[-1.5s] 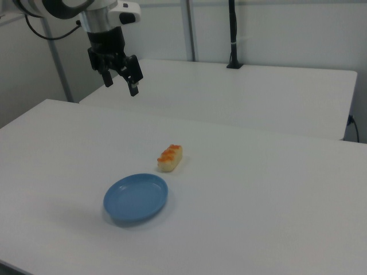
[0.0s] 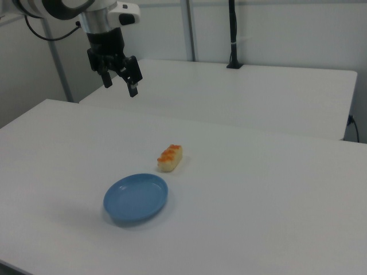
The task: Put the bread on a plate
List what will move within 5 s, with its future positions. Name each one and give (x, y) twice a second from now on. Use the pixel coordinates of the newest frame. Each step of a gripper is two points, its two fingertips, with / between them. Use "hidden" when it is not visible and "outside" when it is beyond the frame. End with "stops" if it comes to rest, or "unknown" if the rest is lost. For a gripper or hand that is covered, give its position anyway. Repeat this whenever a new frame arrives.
orange-topped bread: (170, 158) (170, 158) (170, 158) (170, 158) (170, 158) (170, 158) (170, 158) (170, 158) (164, 157) (151, 155) (139, 153)
gripper: (134, 95)/(111, 87) (134, 95)/(111, 87) (133, 97)/(109, 90) (147, 109)/(124, 102) (164, 137)/(143, 130) (170, 148)/(150, 140) (174, 157)/(155, 151) (179, 162)/(161, 157) (177, 162)/(166, 159) (164, 126)/(153, 123) (144, 148)/(133, 144)

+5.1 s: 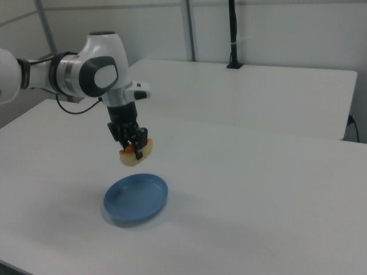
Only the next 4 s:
orange-topped bread: (136, 152) (135, 179) (136, 189) (136, 197) stops
gripper: (141, 157)/(130, 154) (139, 184)/(129, 181) (140, 195)/(130, 193) (145, 198)/(126, 192) (146, 170)/(126, 164) (135, 94)/(113, 87) (136, 96)/(115, 89) (141, 97)/(120, 89) (143, 95)/(120, 88)

